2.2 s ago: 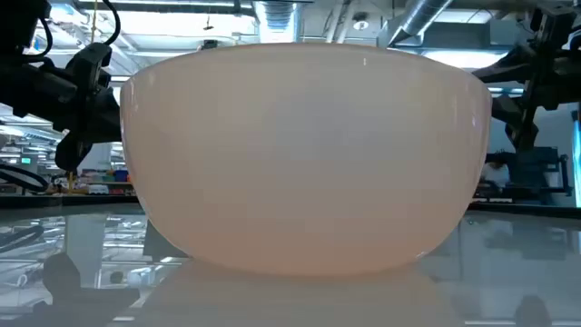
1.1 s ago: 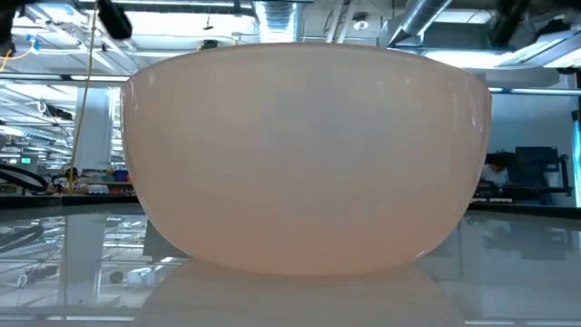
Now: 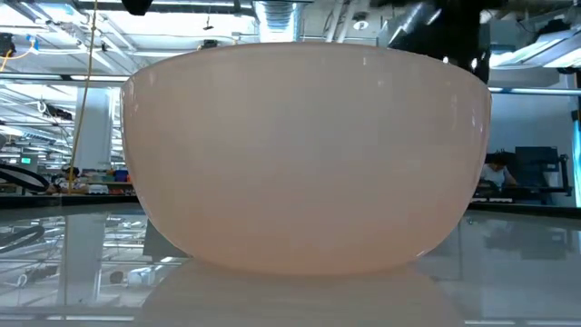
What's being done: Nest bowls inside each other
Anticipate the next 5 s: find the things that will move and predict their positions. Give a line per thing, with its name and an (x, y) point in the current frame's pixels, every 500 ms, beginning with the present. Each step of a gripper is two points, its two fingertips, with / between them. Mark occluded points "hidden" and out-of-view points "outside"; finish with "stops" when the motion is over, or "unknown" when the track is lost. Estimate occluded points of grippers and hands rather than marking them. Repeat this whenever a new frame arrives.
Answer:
pale peach bowl: (306, 156) (281, 148) (253, 140) (231, 136) (223, 139) (289, 106) (259, 107) (220, 111) (274, 60) (279, 55) (264, 67)
robot's right gripper: (364, 30)/(376, 84) (359, 165)/(382, 203) (339, 145)/(350, 172) (300, 126)/(300, 126) (323, 143)/(327, 154) (336, 148)/(353, 187) (330, 144)/(348, 183) (328, 144)/(346, 185) (310, 207)/(327, 254) (178, 109)/(179, 112) (264, 105)/(265, 106)

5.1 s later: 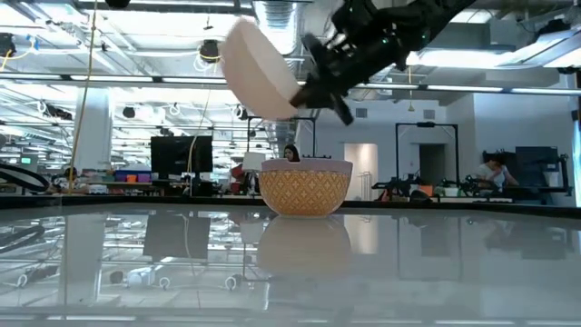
pale peach bowl: (260, 71) (294, 121) (308, 161) (308, 173) (310, 172) (310, 172) (310, 172) (310, 172) (310, 172) (310, 172) hidden
grey-beige bowl: hidden hidden hidden hidden hidden hidden hidden (263, 50) (310, 80) (323, 126) (314, 150)
robot's left gripper: outside outside outside outside (72, 85)/(72, 85) outside outside (258, 97)/(258, 97) (289, 111)/(289, 111) (304, 145)/(304, 145) (285, 159)/(285, 159)
robot's right gripper: (288, 114)/(289, 115) (331, 143)/(332, 143) (325, 175)/(326, 175) (317, 152)/(327, 159) (322, 49)/(330, 65) outside/(346, 4) outside outside outside outside outside

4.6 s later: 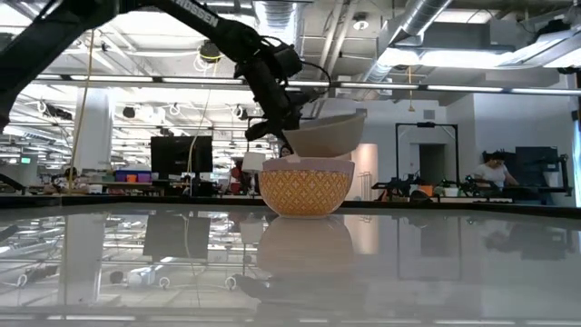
grey-beige bowl: (324, 135) (311, 154) (304, 164) (303, 169) (300, 174) stops
orange patterned bowl: (304, 193) (304, 193) (304, 193) (303, 193) (302, 193) (302, 193) (302, 169) (302, 130) (302, 90) (300, 106) (297, 154)
robot's left gripper: (302, 149)/(302, 149) (282, 160)/(282, 160) (282, 170)/(285, 169) (279, 159)/(297, 149) (284, 130)/(297, 115) (282, 126)/(291, 110) (259, 176)/(274, 162) (261, 204)/(279, 191) (295, 148)/(296, 148) (281, 120)/(281, 120) (285, 159)/(285, 159)

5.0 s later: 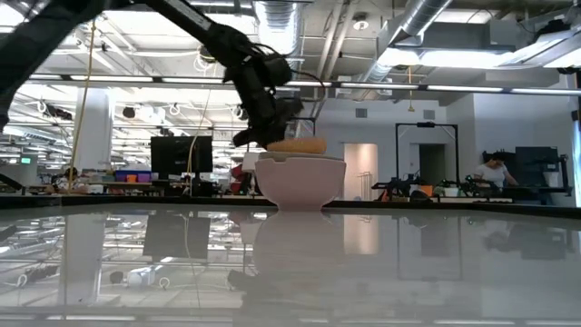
small blue bowl: hidden hidden hidden hidden hidden hidden hidden hidden (310, 123) (306, 143) (300, 158)
robot's left gripper: (285, 159)/(285, 159) (286, 167)/(294, 164) (286, 138)/(299, 129) (283, 48)/(293, 31) outside outside outside (216, 3)/outside (208, 27)/(216, 2) stops
robot's right gripper: outside outside outside outside outside outside (378, 113)/(379, 114) (322, 91)/(322, 91) (299, 127)/(299, 128) (304, 168)/(304, 168) (294, 128)/(300, 137)

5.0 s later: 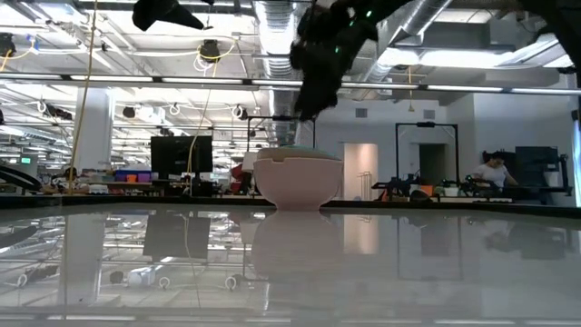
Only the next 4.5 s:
robot's left gripper: (205, 27)/(214, 5) outside (142, 34)/(142, 10) (152, 54)/(151, 29) (153, 78)/(152, 57) (148, 113)/(145, 89) (151, 109)/(147, 85) (152, 107)/(146, 88) (153, 107)/(147, 92) (154, 104)/(146, 95)
robot's right gripper: (295, 122)/(300, 133) outside/(328, 15) outside outside/(413, 16) (439, 28)/(437, 63) (447, 57)/(440, 87) (444, 93)/(442, 116) (457, 137)/(459, 157) (454, 157)/(454, 174) (457, 173)/(455, 183)

